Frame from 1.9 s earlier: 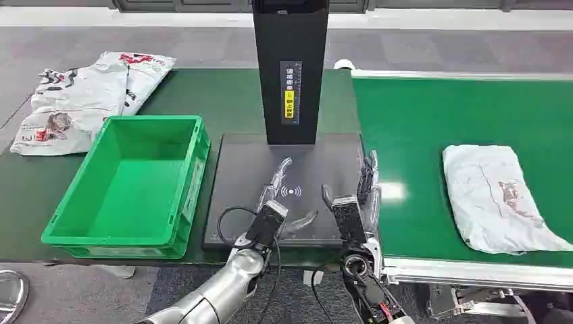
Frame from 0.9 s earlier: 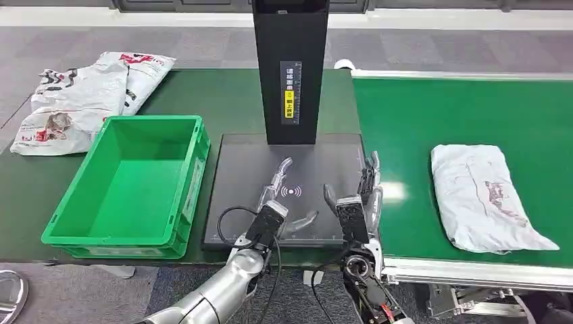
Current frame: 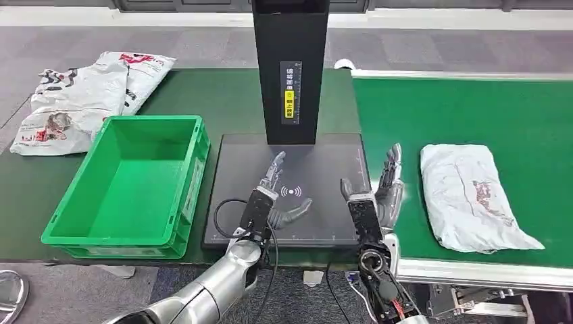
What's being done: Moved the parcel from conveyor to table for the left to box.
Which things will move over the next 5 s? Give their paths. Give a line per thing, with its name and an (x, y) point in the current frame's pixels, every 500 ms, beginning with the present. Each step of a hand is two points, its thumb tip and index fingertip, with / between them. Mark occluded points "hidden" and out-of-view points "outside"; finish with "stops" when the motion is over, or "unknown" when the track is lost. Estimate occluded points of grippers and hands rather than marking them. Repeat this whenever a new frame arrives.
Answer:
white mailer bag with small reddish print: (472, 198) (466, 197) (459, 196) (451, 196) (445, 194) (441, 192) (429, 152) (408, 126) (355, 155) (302, 183) (304, 197)
white mailer bag with red logo: hidden hidden hidden hidden hidden (571, 169) (570, 175) (569, 180) (568, 185) (567, 190) (566, 195)
left robot hand: (311, 200)/(284, 153) (302, 188)/(275, 143) (300, 184)/(272, 139) (302, 182)/(273, 137) (297, 185)/(267, 139) (290, 189)/(259, 142) (283, 192)/(252, 145) (277, 193)/(246, 146) (272, 185)/(240, 140) (268, 178)/(234, 133) (265, 179)/(230, 134)
right robot hand: (344, 179)/(397, 144) (403, 180)/(465, 140) (439, 185)/(512, 165) (451, 223)/(496, 210) (451, 234)/(482, 222) (450, 235)/(472, 226) (447, 182)/(476, 164) (431, 145)/(465, 119) (364, 170)/(389, 144) (296, 196)/(312, 168) (318, 209)/(338, 162)

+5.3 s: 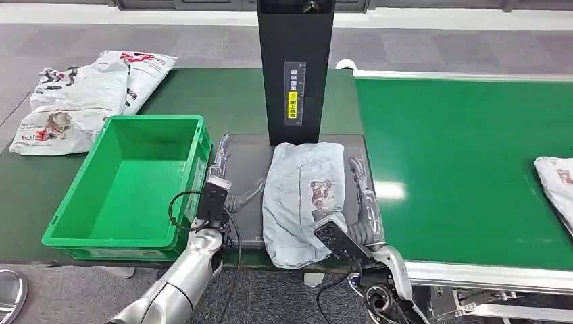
white mailer bag with small reddish print: (305, 205) (305, 205) (305, 205) (305, 205) (306, 207) (310, 214) (305, 217) (282, 194) (250, 173) (230, 170) (217, 174)
white mailer bag with red logo: (565, 198) (563, 203) (561, 207) (558, 210) (554, 211) (549, 212) (543, 212) (538, 212) (532, 212) (526, 211) (520, 211)
left robot hand: (263, 180)/(227, 135) (276, 184)/(245, 134) (295, 195)/(272, 139) (296, 197)/(274, 140) (299, 202)/(282, 153) (310, 224)/(315, 208) (307, 226)/(310, 209) (285, 180)/(283, 159) (248, 144)/(239, 118) (204, 131)/(195, 109) (159, 121)/(152, 106)
right robot hand: (330, 217)/(354, 158) (333, 191)/(368, 145) (352, 177)/(385, 137) (353, 176)/(386, 137) (352, 173)/(383, 135) (347, 162)/(372, 130) (346, 165)/(372, 134) (347, 167)/(374, 137) (354, 178)/(381, 147) (361, 185)/(390, 155) (367, 185)/(398, 157)

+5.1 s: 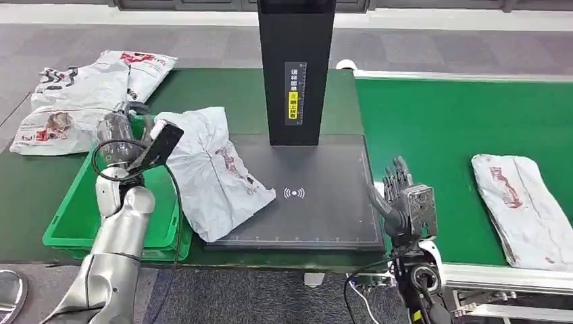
white mailer bag with small reddish print: (214, 175) (214, 175) (214, 175) (221, 183) (219, 166) (195, 145) (146, 156) (145, 171) (146, 176) stops
white mailer bag with red logo: (518, 211) (512, 211) (506, 210) (499, 212) (494, 213) (489, 213) (483, 213) (477, 212) (470, 211) (463, 211) (457, 211)
left robot hand: (150, 119)/(143, 106) (185, 146)/(172, 106) (214, 166)/(201, 123) (224, 176)/(220, 150) (218, 155)/(212, 134) (184, 127)/(175, 104) (135, 138)/(122, 117) (147, 134)/(125, 114) (141, 108)/(112, 92) (177, 124)/(149, 101) (225, 150)/(200, 119)
right robot hand: (368, 185)/(399, 158) (368, 190)/(399, 163) (368, 192)/(397, 160) (363, 191)/(392, 160) (364, 189)/(392, 157) (367, 186)/(394, 153) (368, 183)/(395, 152) (369, 188)/(395, 157) (374, 184)/(403, 154) (391, 194)/(430, 167) (411, 207)/(460, 184)

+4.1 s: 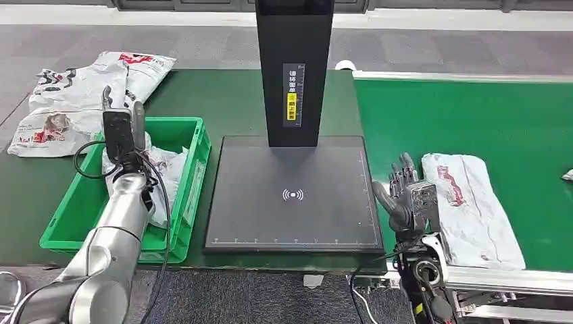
white mailer bag with red logo: (468, 211) (462, 211) (456, 211) (449, 210) (441, 209) (435, 206) (435, 168) (401, 141) (343, 189) (319, 206) (316, 207)
long white mailer bag with dark red print: (570, 177) (569, 180) (568, 184) (567, 187) (566, 191) (565, 194) (563, 197) (562, 199) (559, 202) (557, 204) (552, 207)
left robot hand: (139, 102)/(108, 87) (187, 129)/(160, 105) (235, 156)/(211, 123) (273, 178)/(252, 137) (275, 180)/(252, 136) (275, 180)/(252, 134) (272, 181)/(247, 136) (271, 182)/(246, 136) (272, 176)/(245, 129) (270, 180)/(242, 130) (290, 200)/(275, 143)
right robot hand: (375, 183)/(406, 153) (395, 196)/(436, 170) (415, 210)/(466, 187) (433, 224)/(488, 204) (440, 236)/(475, 223) (446, 240)/(467, 229) (450, 204)/(471, 196) (422, 183)/(443, 174) (353, 226)/(366, 213) (336, 244)/(355, 196) (365, 203)/(415, 162)

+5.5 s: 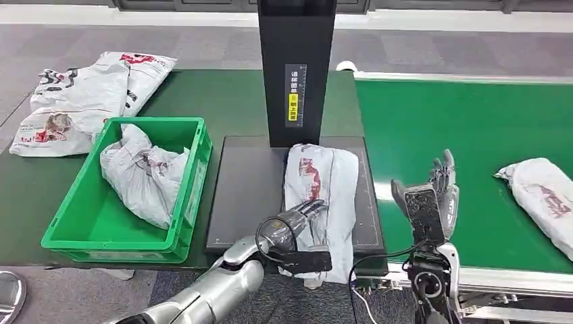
white mailer bag with red logo: (320, 213) (330, 209) (262, 166) (166, 121) (146, 135) (126, 149) (130, 151) stops
long white mailer bag with dark red print: (549, 209) (544, 212) (539, 212) (534, 212) (529, 213) (525, 213) (520, 213) (515, 213) (510, 213) (505, 212) (501, 212)
left robot hand: (313, 235)/(326, 205) (313, 234)/(321, 216) (256, 177)/(242, 154) (179, 135)/(167, 112) (169, 148)/(156, 132) (158, 161)/(144, 152) (165, 146)/(129, 120) (157, 122)/(122, 93) (196, 130)/(196, 106) (261, 174)/(253, 144) (279, 185)/(262, 147)
right robot hand: (394, 181)/(447, 150) (395, 183)/(446, 154) (398, 186)/(445, 164) (400, 189)/(449, 167) (415, 191)/(467, 170) (430, 192)/(486, 173) (434, 196)/(489, 177) (436, 190)/(492, 171) (429, 192)/(482, 173) (392, 183)/(431, 161) (416, 188)/(461, 168)

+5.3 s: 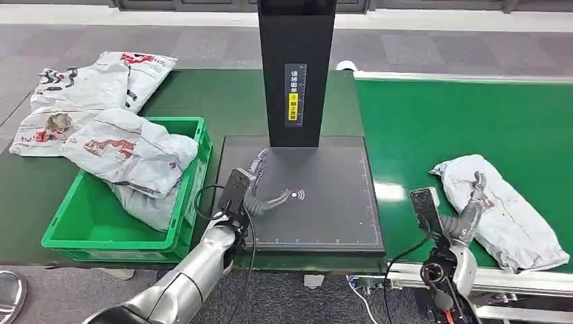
long white mailer bag with dark red print: (499, 212) (492, 212) (484, 211) (476, 212) (462, 210) (427, 204) (375, 205) (322, 205) (297, 211) (292, 212) (290, 210)
left robot hand: (289, 192)/(267, 149) (290, 194)/(268, 152) (291, 200)/(270, 155) (289, 200)/(269, 153) (290, 201)/(271, 154) (290, 199)/(270, 152) (287, 193)/(264, 146) (284, 188)/(258, 140) (280, 182)/(252, 136) (280, 188)/(254, 140) (284, 197)/(261, 145)
right robot hand: (431, 191)/(480, 173) (460, 217)/(524, 202) (498, 258)/(557, 244) (494, 263)/(526, 253) (489, 256)/(511, 248) (461, 245)/(478, 235) (415, 234)/(429, 219) (370, 224)/(380, 204) (346, 225)/(356, 204) (352, 220)/(379, 187) (362, 209)/(406, 166)

